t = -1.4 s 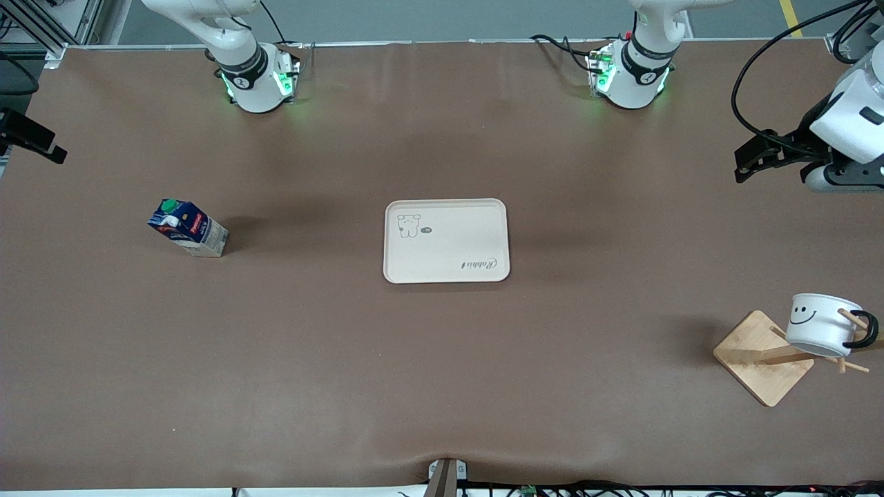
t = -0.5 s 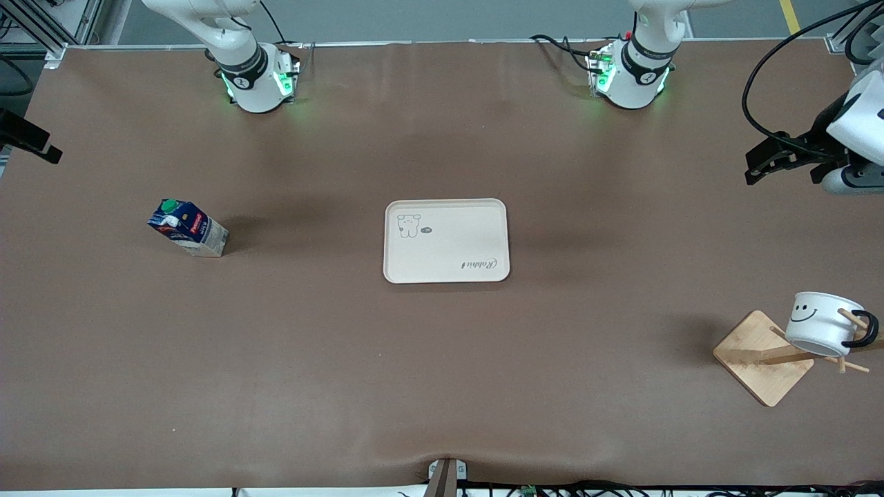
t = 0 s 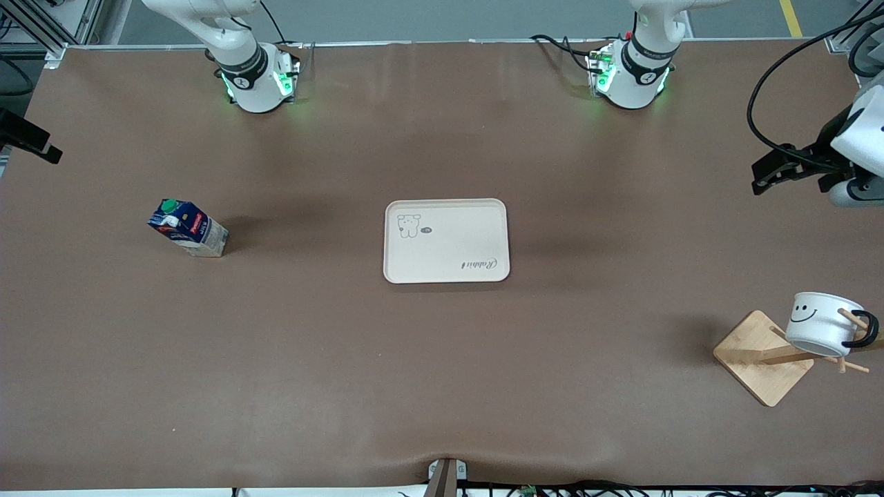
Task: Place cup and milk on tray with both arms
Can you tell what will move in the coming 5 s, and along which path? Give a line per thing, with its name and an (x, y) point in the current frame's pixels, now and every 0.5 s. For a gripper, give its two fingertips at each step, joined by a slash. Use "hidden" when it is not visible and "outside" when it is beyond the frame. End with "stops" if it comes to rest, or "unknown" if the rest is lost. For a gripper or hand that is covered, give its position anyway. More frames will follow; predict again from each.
robot's left gripper: (755, 190)/(816, 188) (778, 211)/(839, 206) (794, 245)/(850, 237) (801, 254)/(858, 251) (817, 262)/(872, 256) (817, 281)/(860, 271) (799, 299)/(834, 286) (794, 314)/(825, 302) (794, 315)/(814, 307) (794, 315)/(805, 311) (793, 317)/(797, 315)

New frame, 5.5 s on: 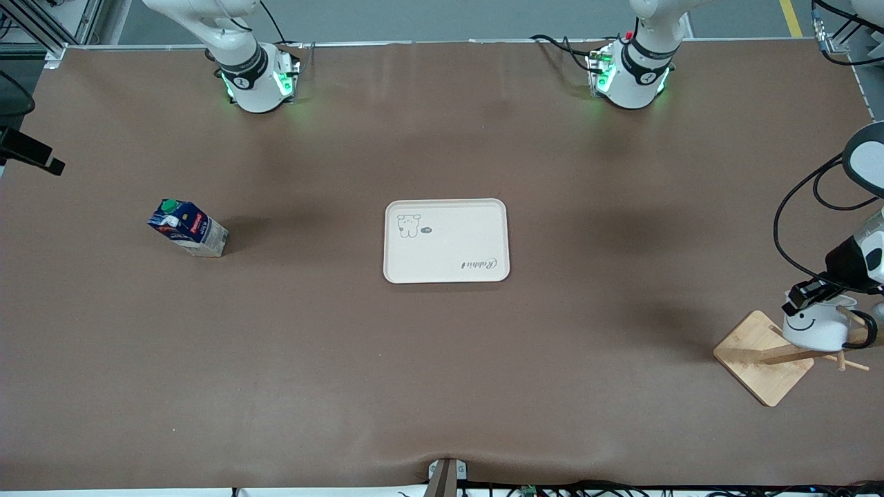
white smiley mug: (822, 323) (817, 317) (809, 311) (790, 305) (751, 293) (683, 277) (613, 262) (561, 249) (514, 238) (491, 233) (487, 233)
robot's left gripper: (788, 313)/(792, 311) (784, 305)/(788, 304) (776, 297)/(780, 296) (761, 288)/(766, 288) (725, 276)/(730, 276) (664, 267)/(668, 266) (587, 254)/(591, 252) (542, 250)/(546, 247) (489, 241)/(492, 238) (468, 236)/(471, 233) (463, 236)/(465, 233)
robot's right gripper: (7, 160)/(60, 169) (9, 161)/(61, 170) (9, 161)/(61, 170) (9, 162)/(62, 171) (12, 164)/(64, 173) (22, 173)/(73, 183) (22, 173)/(73, 183) (24, 184)/(75, 194) (51, 199)/(98, 208) (71, 210)/(114, 220) (88, 216)/(129, 227)

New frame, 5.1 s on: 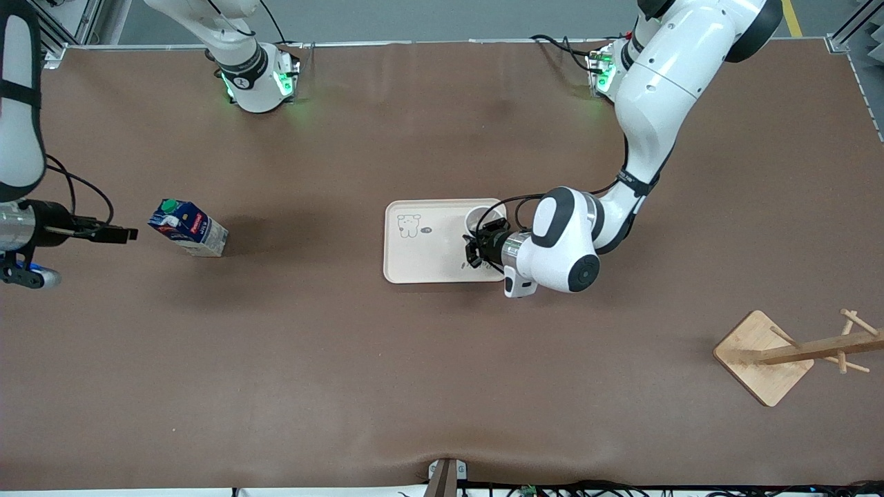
blue and white milk carton: (191, 229) (191, 229) (190, 230) (189, 230) (199, 215) (330, 213) (412, 220) stops
robot's left gripper: (464, 237)/(467, 233) (467, 238)/(470, 234) (470, 240)/(472, 237) (467, 249)/(481, 233) (464, 268)/(488, 240) (520, 290)/(550, 262) (590, 310)/(619, 282) (653, 313)/(684, 286) (692, 285)/(727, 257) (722, 267)/(767, 242) (739, 248)/(793, 236)
robot's right gripper: (95, 223)/(134, 234) (135, 213)/(171, 223) (155, 212)/(187, 220) (151, 213)/(172, 217) (153, 199)/(172, 200) (310, 197)/(329, 200) (395, 202)/(413, 207) (393, 197)/(416, 206) (394, 198)/(431, 212) (350, 184)/(390, 204) (228, 184)/(271, 207)

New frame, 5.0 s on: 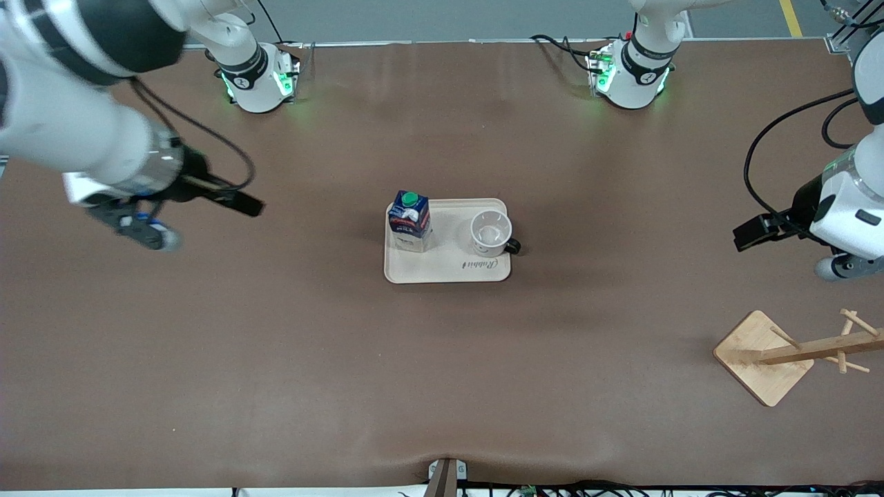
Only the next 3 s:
robot's left gripper: (740, 246)/(795, 234) (749, 237)/(807, 229) (761, 211)/(824, 203) (754, 191)/(815, 187) (744, 182)/(804, 179) stops
robot's right gripper: (215, 186)/(259, 209) (72, 195)/(127, 202) (24, 182)/(79, 181) (1, 175)/(59, 174) (3, 172)/(60, 175) (6, 172)/(62, 176) (12, 167)/(66, 172)

